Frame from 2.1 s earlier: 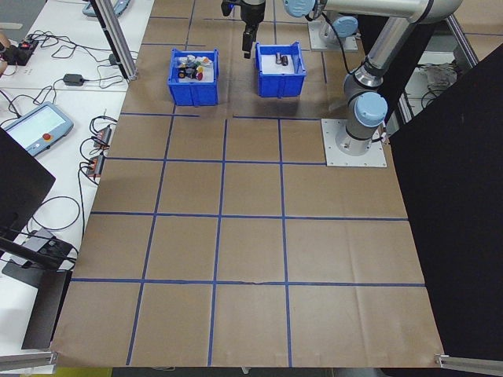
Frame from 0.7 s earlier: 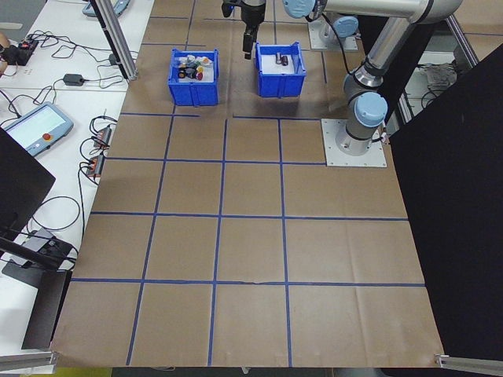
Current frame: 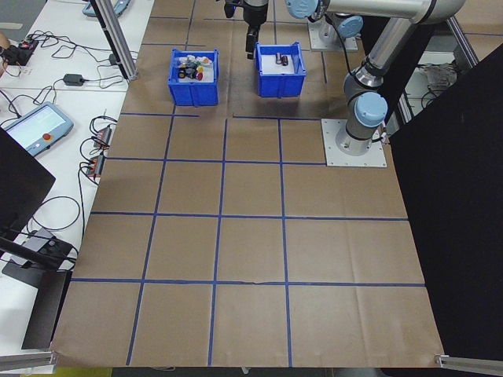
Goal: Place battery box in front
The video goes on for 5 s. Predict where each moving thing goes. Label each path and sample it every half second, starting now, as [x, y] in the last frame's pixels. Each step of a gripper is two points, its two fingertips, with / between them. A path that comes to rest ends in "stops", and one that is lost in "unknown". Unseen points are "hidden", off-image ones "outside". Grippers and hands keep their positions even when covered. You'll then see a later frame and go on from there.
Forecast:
blue bin with colorful buttons: [193, 78] [193, 78] [193, 78] [193, 78] [193, 78] [193, 78] [189, 70] [182, 58] [176, 46] [183, 25] [191, 4]
left gripper: outside outside [198, 53]/[220, 54] [201, 60]/[222, 61] [205, 70]/[226, 71] [208, 74]/[224, 75] [205, 67]/[217, 68] [200, 55]/[208, 56] [196, 44]/[200, 45] outside outside
right gripper: [250, 59]/[251, 53] [273, 62]/[265, 56] [296, 66]/[279, 59] [306, 64]/[286, 59] [311, 61]/[291, 58] [307, 61]/[290, 59] [303, 61]/[290, 60] [302, 62]/[293, 61] [301, 62]/[296, 61] [297, 60]/[292, 59] [292, 58]/[288, 57]

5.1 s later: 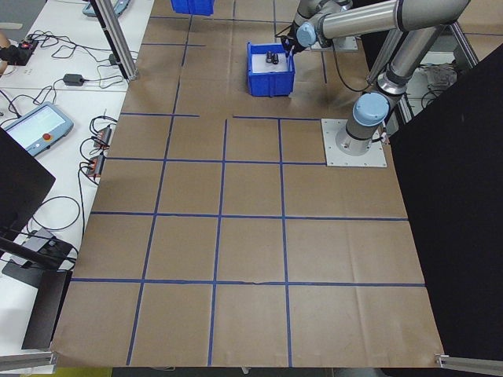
blue bin with batteries: [270, 70] [250, 78] [223, 79] [200, 75] [187, 69] [185, 67] [187, 68] [189, 70] stops
blue bin with colorful buttons: [193, 0] [218, 0] [230, 1] [232, 2] [235, 4] [239, 9] [244, 17] [249, 25] [255, 34] [255, 44] [256, 55]
left gripper: outside outside outside outside outside outside outside outside [273, 26]/[277, 27] [274, 36]/[278, 37] [274, 46]/[279, 47]
right gripper: [292, 57]/[288, 57] [274, 63]/[270, 63] [249, 64]/[245, 64] [225, 61]/[221, 61] [210, 58]/[206, 57] [208, 58]/[204, 57] [213, 56]/[204, 54] [218, 54]/[204, 50] [224, 53]/[205, 47] [230, 55]/[218, 49] [237, 58]/[232, 52]

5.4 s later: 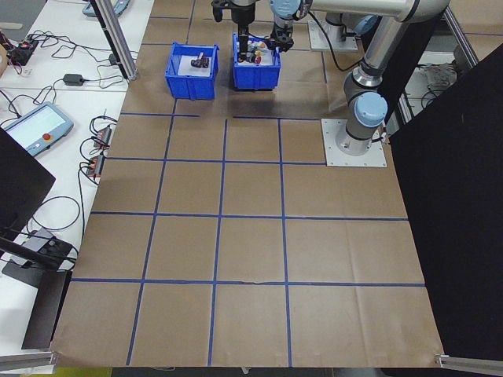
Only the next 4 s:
left gripper: [275, 54]/[280, 55] [270, 49]/[280, 50] [265, 44]/[279, 45] [261, 38]/[279, 41] outside outside outside outside outside

